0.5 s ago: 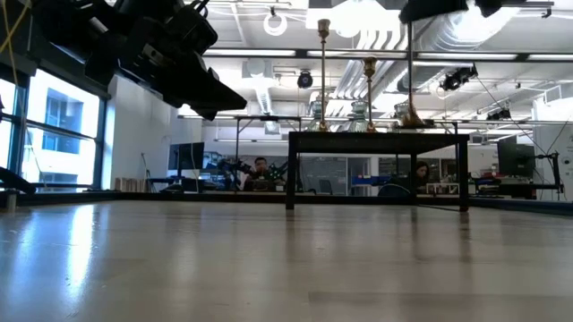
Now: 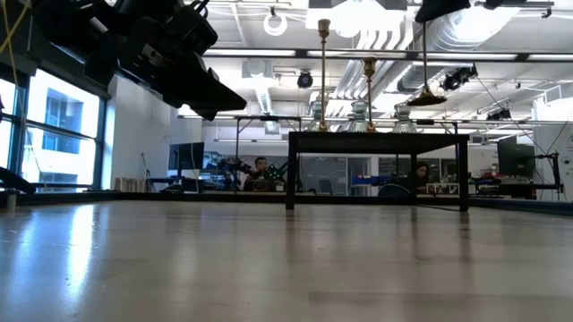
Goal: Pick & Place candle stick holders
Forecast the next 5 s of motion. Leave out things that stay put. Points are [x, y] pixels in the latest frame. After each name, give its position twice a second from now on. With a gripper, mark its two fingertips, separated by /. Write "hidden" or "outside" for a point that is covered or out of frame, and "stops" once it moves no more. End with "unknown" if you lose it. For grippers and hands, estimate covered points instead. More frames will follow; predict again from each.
tall brass candlestick holder: [424, 47] [420, 59] [417, 71] [415, 73] [413, 77] stops
robot's right gripper: [415, 20]/[416, 20] [416, 44]/[417, 44] [404, 53]/[405, 53] [405, 60]/[407, 60] [407, 58]/[408, 59] [404, 64]/[405, 64] [405, 64]/[407, 65] [405, 64]/[407, 65] [405, 65]/[407, 66] [404, 54]/[417, 60] [420, 50]/[424, 54]

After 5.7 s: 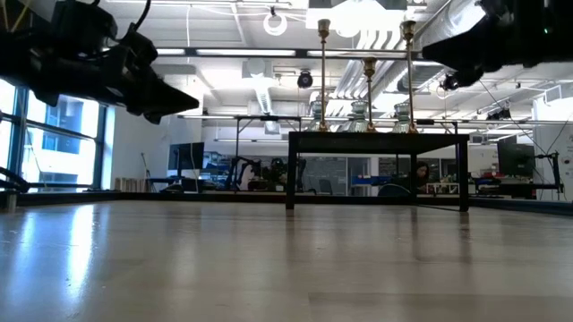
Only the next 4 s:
robot's left gripper: [200, 103]/[199, 102] [177, 102]/[177, 101] [158, 99]/[157, 97] [159, 116]/[158, 115] [158, 130]/[157, 129] stops
robot's right gripper: [420, 49]/[420, 49] [445, 54]/[445, 54] [440, 71]/[440, 71] [444, 99]/[444, 99] stops

